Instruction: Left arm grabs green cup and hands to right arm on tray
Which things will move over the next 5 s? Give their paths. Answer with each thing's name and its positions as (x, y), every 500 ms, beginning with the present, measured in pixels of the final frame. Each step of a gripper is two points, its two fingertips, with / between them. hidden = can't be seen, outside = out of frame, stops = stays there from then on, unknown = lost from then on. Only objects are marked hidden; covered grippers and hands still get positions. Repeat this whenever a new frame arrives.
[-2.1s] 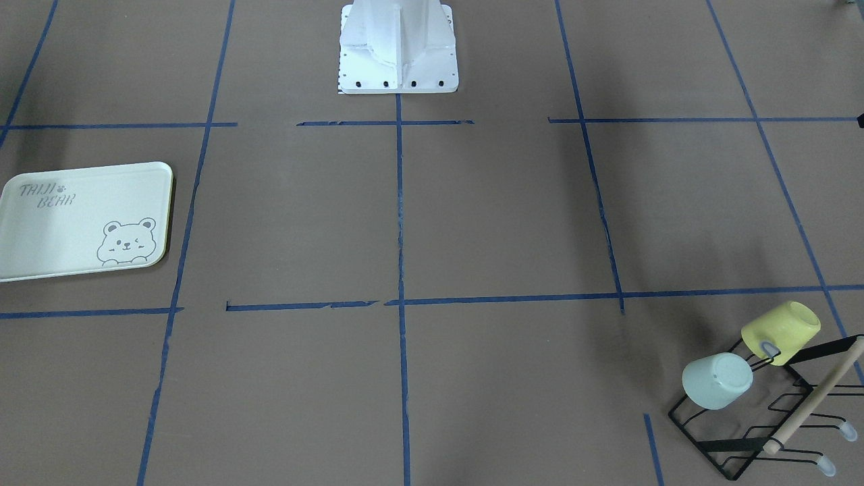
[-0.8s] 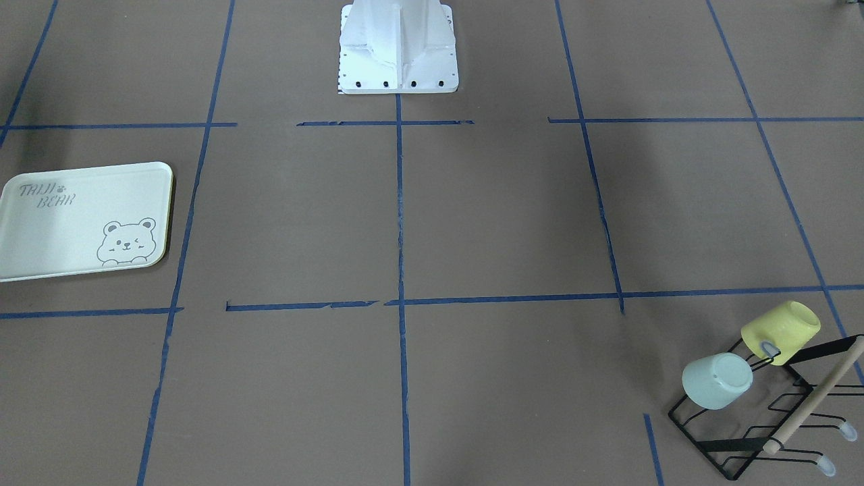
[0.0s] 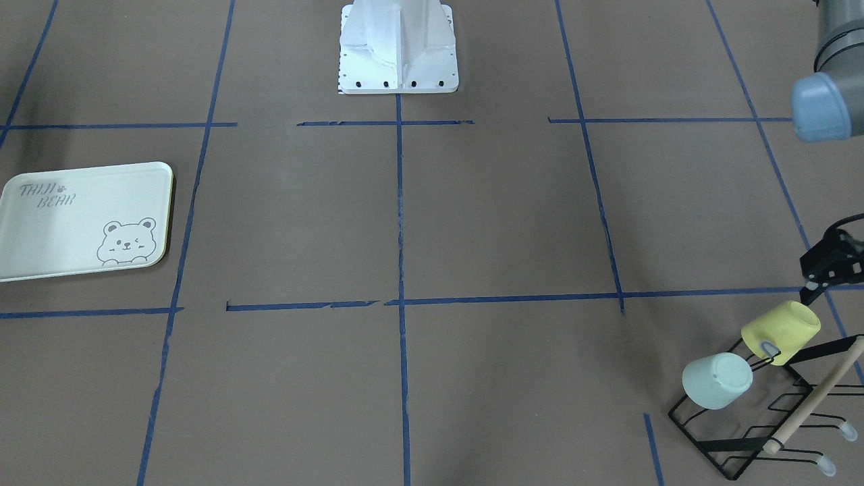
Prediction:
pale green cup: (717, 381) (717, 381) (717, 381) (717, 381) (719, 380) (744, 374) (768, 347) (701, 309) (619, 275) (538, 230) (464, 164)
robot's left gripper: outside/(808, 299) (812, 383)/(738, 362) (771, 384)/(703, 366) (759, 388)/(694, 371) (747, 389)/(696, 375) (755, 388)/(708, 376) (802, 348)/(748, 336) (711, 311)/(668, 306) (636, 285)/(602, 282) (552, 225)/(524, 219) (461, 152)/(439, 141)
robot's right gripper: outside outside outside outside outside outside outside outside outside (25, 199)/outside (130, 155)/(105, 178)

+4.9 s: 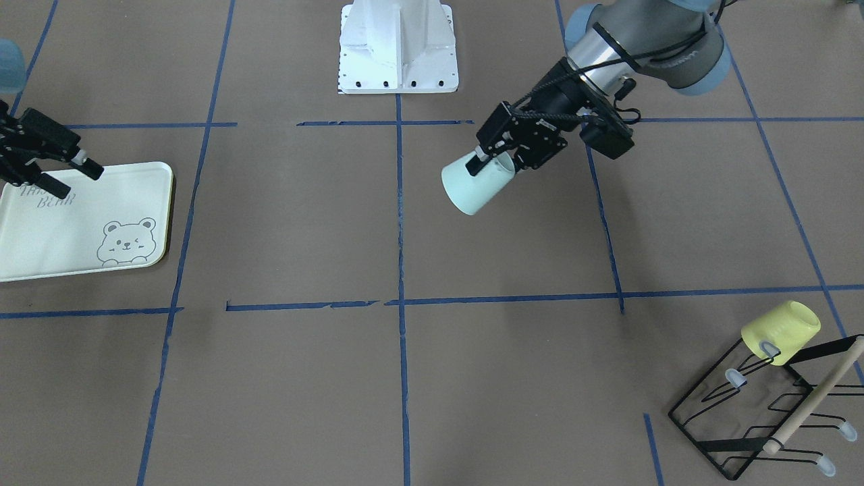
pale green cup: (478, 181) (420, 108) (376, 45) (372, 50) (370, 54) stops
robot's left gripper: (480, 167)/(456, 157) (412, 103)/(396, 87) (389, 54)/(378, 31) (379, 62)/(372, 39) (378, 66)/(372, 44) stops
robot's right gripper: (114, 168)/(86, 189) (176, 105)/(163, 140) (240, 44)/(246, 93) (259, 12)/(272, 64) (292, 7)/(303, 52) outside/(334, 44) (341, 4)/(347, 48) (346, 9)/(352, 52) (353, 20)/(356, 56) (358, 34)/(359, 58) (362, 41)/(363, 52)

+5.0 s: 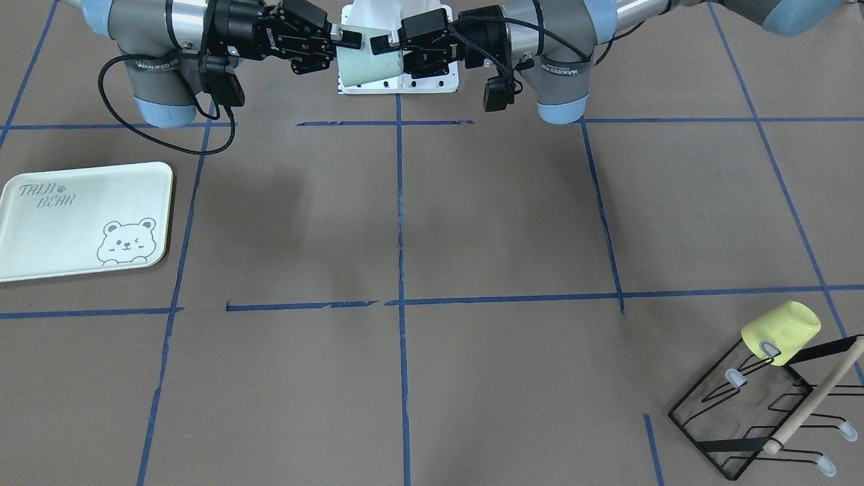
pale green cup: (370, 57) (370, 57) (370, 57) (368, 64) (362, 86) (321, 165) (213, 188) (106, 208) (93, 211) (79, 214) (65, 217)
robot's left gripper: (378, 66)/(371, 46) (378, 66)/(371, 46) (385, 71)/(376, 43) (399, 105)/(390, 79) (463, 206)/(446, 193) (581, 256)/(549, 256) (711, 264)/(669, 259) outside/(808, 230) outside outside outside
robot's right gripper: (363, 41)/(363, 52) (363, 43)/(363, 46) (364, 40)/(364, 42) (361, 41)/(361, 43) (360, 70)/(360, 72) (327, 157)/(326, 157) (253, 204)/(251, 205) (129, 201)/(126, 201) (59, 189)/(56, 190) (56, 205)/(54, 205) (82, 218)/(79, 218)

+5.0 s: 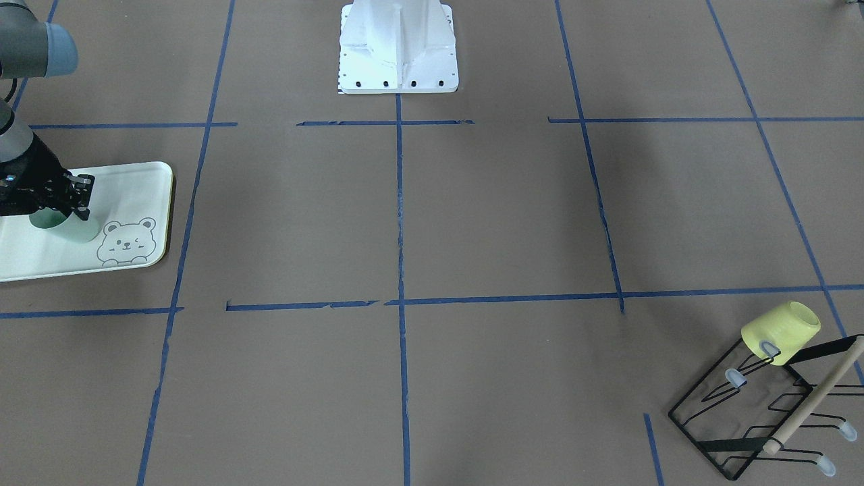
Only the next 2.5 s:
robot's right gripper: (84, 218)/(78, 218) (84, 207)/(41, 210) outside outside outside outside

